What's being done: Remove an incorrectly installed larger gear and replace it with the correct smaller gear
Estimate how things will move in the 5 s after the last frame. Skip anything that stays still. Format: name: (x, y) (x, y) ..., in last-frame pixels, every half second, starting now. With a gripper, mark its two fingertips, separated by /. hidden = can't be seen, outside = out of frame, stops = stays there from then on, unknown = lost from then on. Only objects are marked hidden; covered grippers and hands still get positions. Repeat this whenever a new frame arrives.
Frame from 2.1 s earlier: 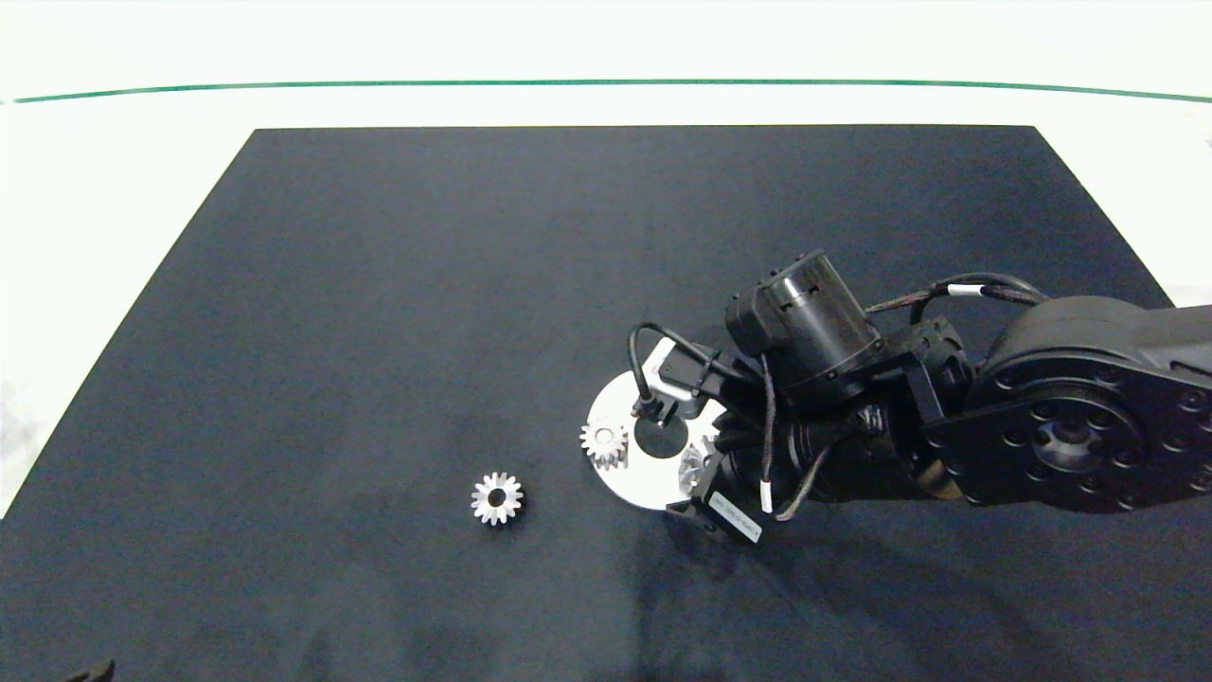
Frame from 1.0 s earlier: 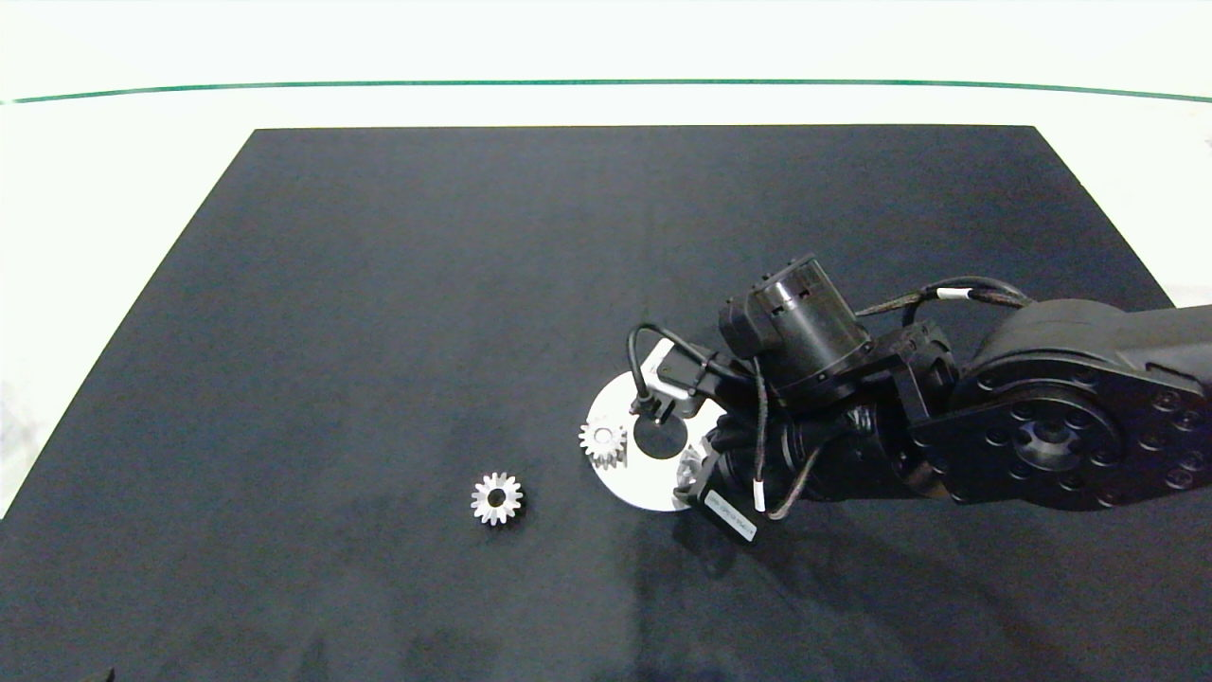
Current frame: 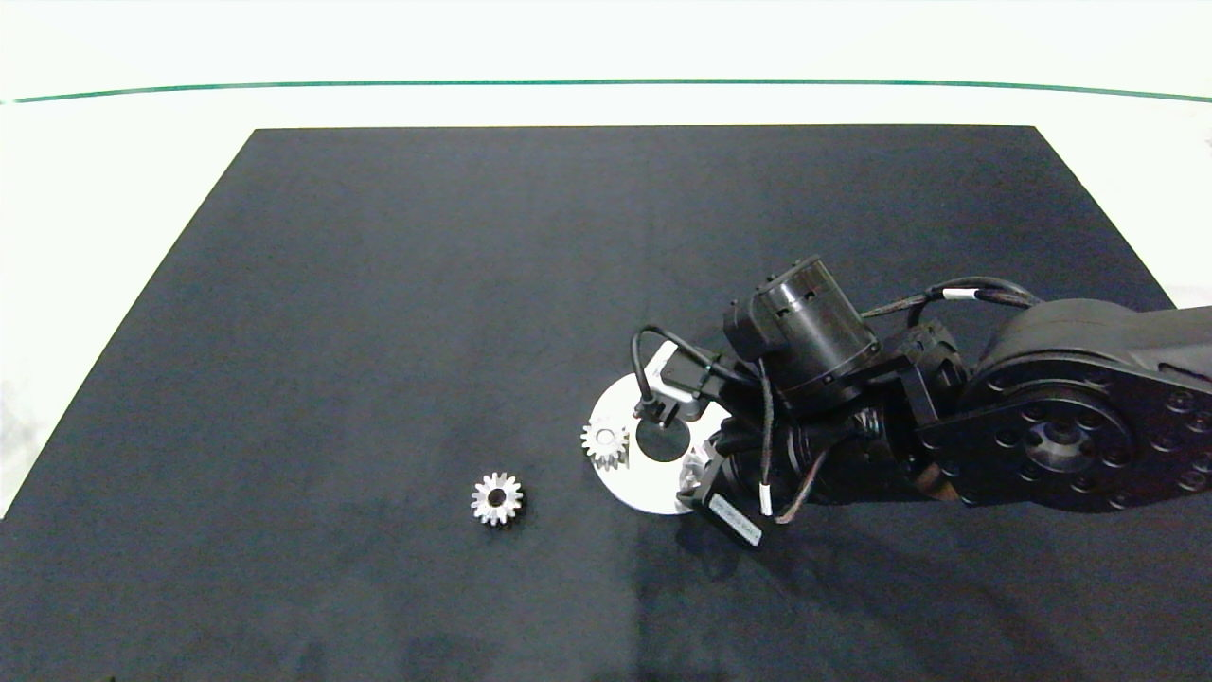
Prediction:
robot's right gripper: (689, 480)/(708, 447) (688, 461)/(708, 428) (698, 461)/(718, 427) (684, 498)/(742, 402) (681, 507)/(740, 413) (677, 508)/(733, 421) (680, 500)/(727, 428) (685, 493)/(723, 434) (690, 487)/(719, 443) (694, 480)/(714, 449) (696, 482)/(713, 456)

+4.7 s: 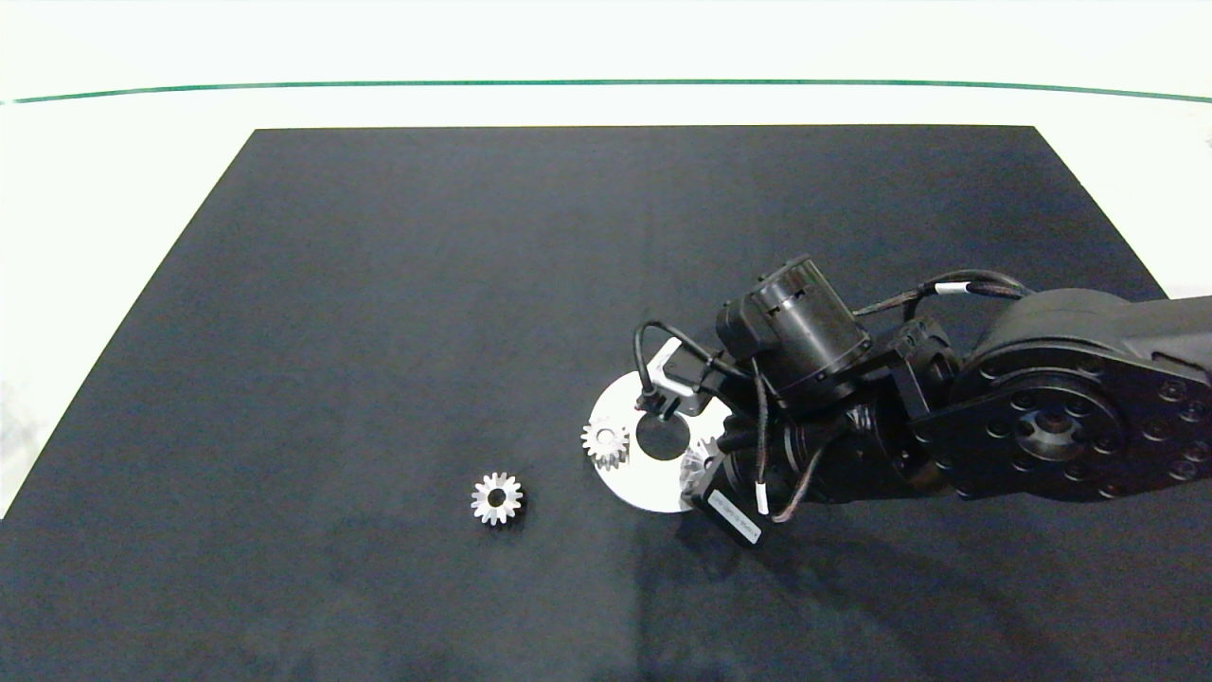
robot's right gripper: (696, 479)/(713, 453) (698, 486)/(714, 459) (693, 476)/(710, 450) (700, 488)/(717, 462) (700, 496)/(717, 470) (706, 495)/(723, 469) (706, 496)/(724, 470) (709, 494)/(728, 468) (714, 488)/(734, 462) (686, 520)/(755, 432) (677, 515)/(746, 429)

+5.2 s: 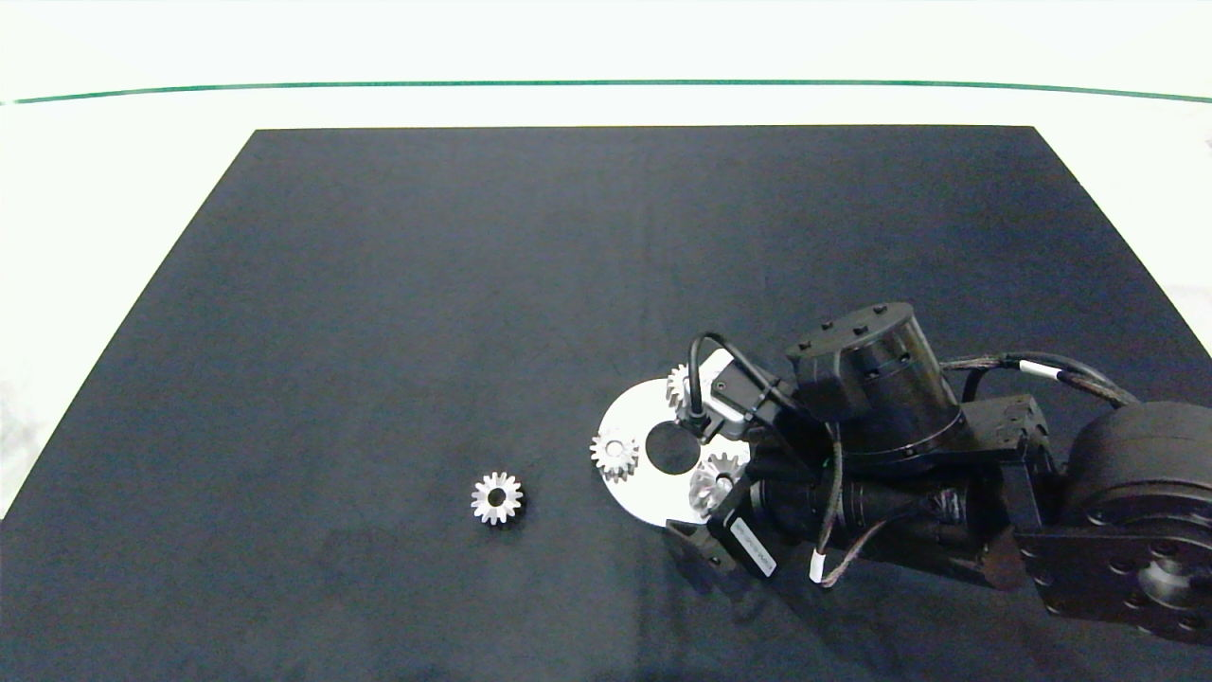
larger metal gear: (722, 483) (722, 483) (722, 483) (722, 483) (722, 483) (725, 481) (729, 479) (755, 456) (852, 400) (859, 408) (865, 415)
robot's right gripper: (677, 515)/(742, 434) (684, 511)/(738, 442) (690, 504)/(733, 450) (697, 499)/(730, 457) (702, 494)/(726, 464) (704, 490)/(728, 460) (711, 484)/(736, 454) (733, 460)/(759, 430) (831, 402)/(860, 382) (826, 418)/(910, 368) (836, 429)/(919, 378)

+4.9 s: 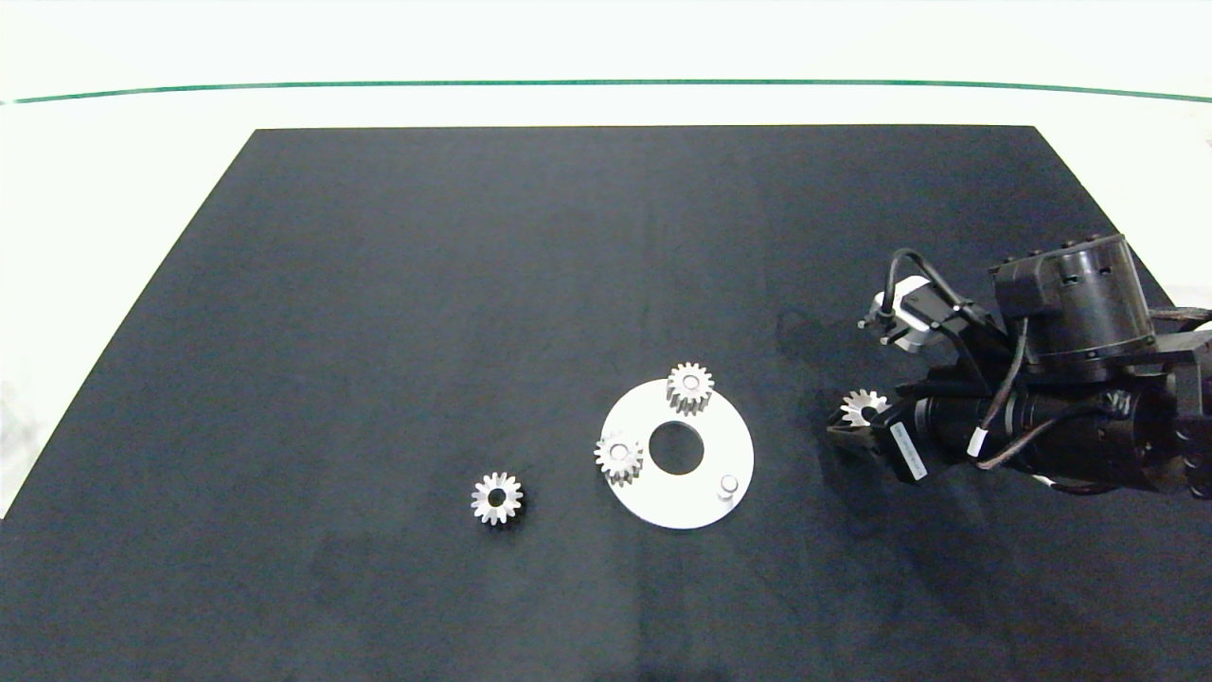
robot's left gripper: outside outside (78, 569)/outside (286, 507)/(360, 649) (366, 484)/(438, 594) (396, 464)/(469, 566) (437, 458)/(509, 555) (453, 461)/(524, 556) (461, 458)/(531, 550) (474, 464)/(533, 541) (481, 473)/(528, 535)
robot's right gripper: (829, 431)/(912, 380) (877, 426)/(969, 374) (950, 426)/(1056, 370) (1023, 412)/(1147, 360) (1049, 395)/(1181, 346) (1055, 391)/(1190, 345) (1057, 395)/(1192, 349) (1057, 401)/(1192, 355) (1061, 409)/(1195, 363) stops

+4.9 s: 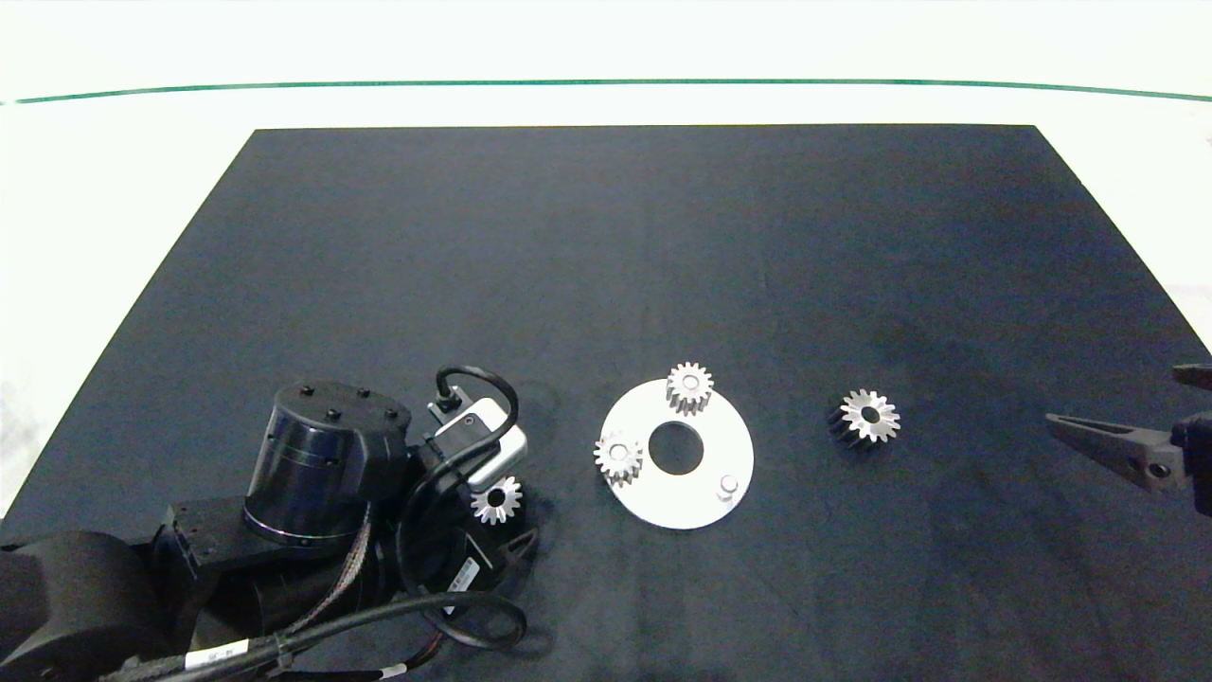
small metal gear: (496, 500) (496, 500) (496, 500) (498, 500) (496, 501) (493, 501) (533, 490) (609, 493) hidden hidden hidden
robot's left gripper: (480, 472)/(529, 536) (485, 481)/(523, 531) (493, 488)/(520, 524) (498, 496)/(515, 518) (507, 490)/(520, 507) (496, 495)/(509, 516) (526, 485)/(541, 510) (611, 483)/(626, 509) (683, 494)/(698, 520) (730, 500)/(747, 526) (750, 498)/(765, 522)
robot's right gripper: (1058, 414)/(1191, 368) (1058, 414)/(1190, 369) (1057, 415)/(1189, 369) (1058, 414)/(1189, 368) (1062, 414)/(1194, 368) (1103, 422)/outside (1199, 422)/outside outside outside outside outside

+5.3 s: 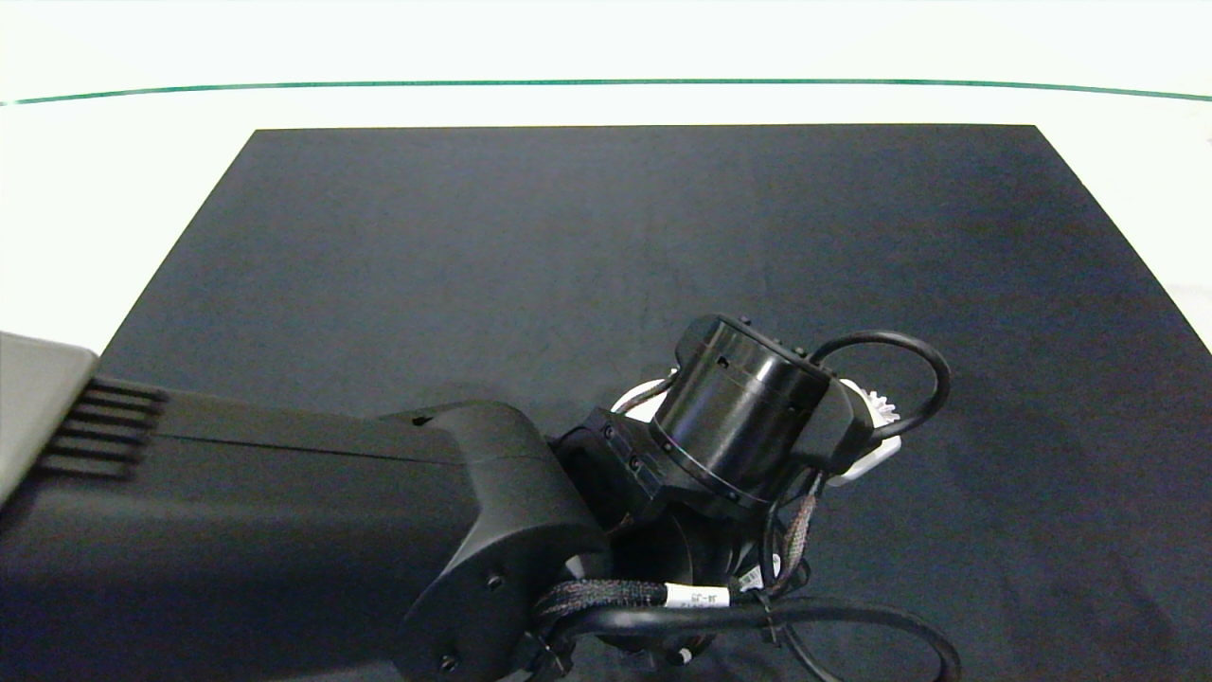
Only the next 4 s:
robot's left gripper: (748, 483)/(762, 507) (742, 477)/(756, 499) (731, 471)/(744, 492) (726, 473)/(740, 495) (731, 477)/(745, 499) (711, 438)/(779, 551) (701, 432)/(773, 546) (590, 385)/(668, 490) (253, 328)/(367, 409)

